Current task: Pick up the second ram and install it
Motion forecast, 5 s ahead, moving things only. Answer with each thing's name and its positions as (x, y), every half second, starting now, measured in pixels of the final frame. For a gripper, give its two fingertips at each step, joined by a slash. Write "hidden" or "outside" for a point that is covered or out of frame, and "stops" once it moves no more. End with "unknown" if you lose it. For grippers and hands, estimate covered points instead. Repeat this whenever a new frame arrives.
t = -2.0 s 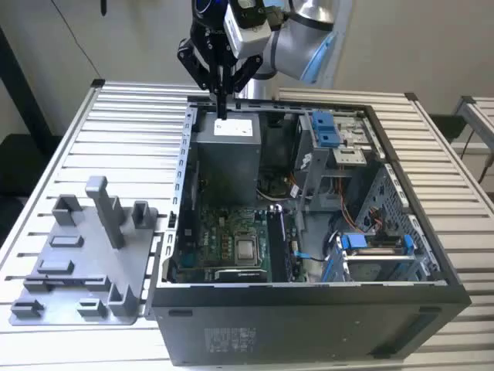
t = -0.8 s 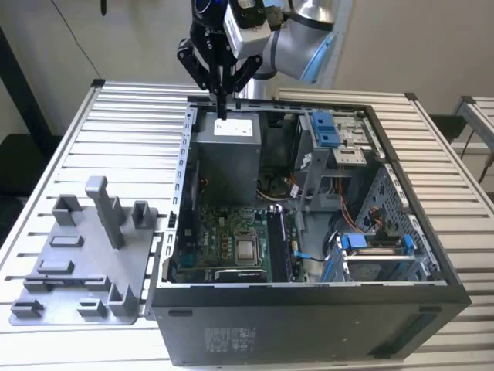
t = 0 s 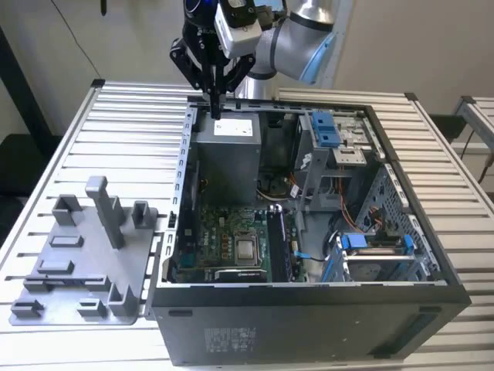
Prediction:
black robot gripper: (214, 118)/(218, 118) (210, 118)/(214, 118) (204, 118)/(208, 118) (198, 118)/(202, 118) (192, 118)/(196, 118) (187, 118)/(191, 118) (181, 118)/(185, 118) (173, 118)/(178, 118) (165, 118)/(170, 118) (157, 117)/(161, 117) (145, 117)/(150, 117)

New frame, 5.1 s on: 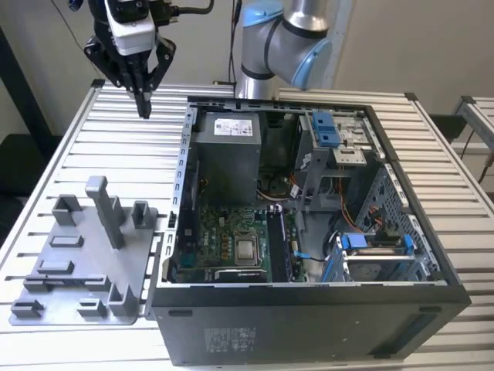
black robot gripper: (143, 117)/(147, 117) (133, 117)/(137, 117) (123, 117)/(127, 117) (113, 117)/(118, 117) (105, 117)/(109, 117) (96, 117)/(100, 116) (86, 117)/(91, 116) (77, 116)/(82, 116) (68, 116)/(72, 116) (58, 116)/(63, 116) (49, 116)/(54, 115)

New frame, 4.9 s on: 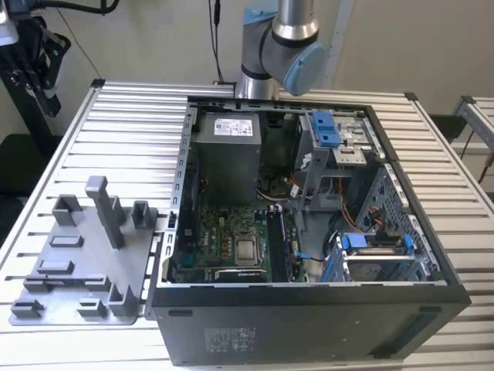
black robot gripper: (50, 116)/(55, 115) (46, 116)/(50, 115) (43, 116)/(48, 115) (42, 117)/(47, 116) (41, 120)/(45, 119) (38, 124)/(43, 123) (38, 124)/(42, 124) (37, 126)/(41, 125) (34, 131)/(39, 130) (31, 136)/(36, 135) (26, 144)/(31, 143)

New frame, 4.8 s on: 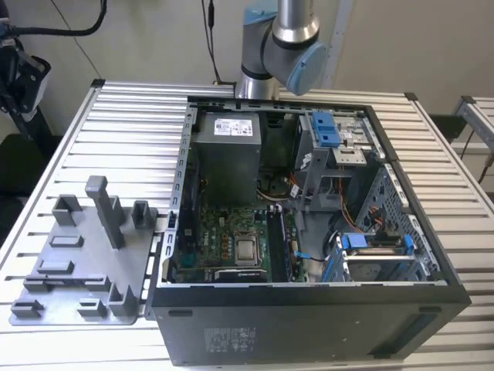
black robot gripper: (29, 140)/(33, 139) (23, 150)/(28, 149) (18, 160)/(22, 159) (12, 171)/(17, 170) (7, 181)/(11, 181) (3, 190)/(8, 189) (1, 197)/(5, 196) stops

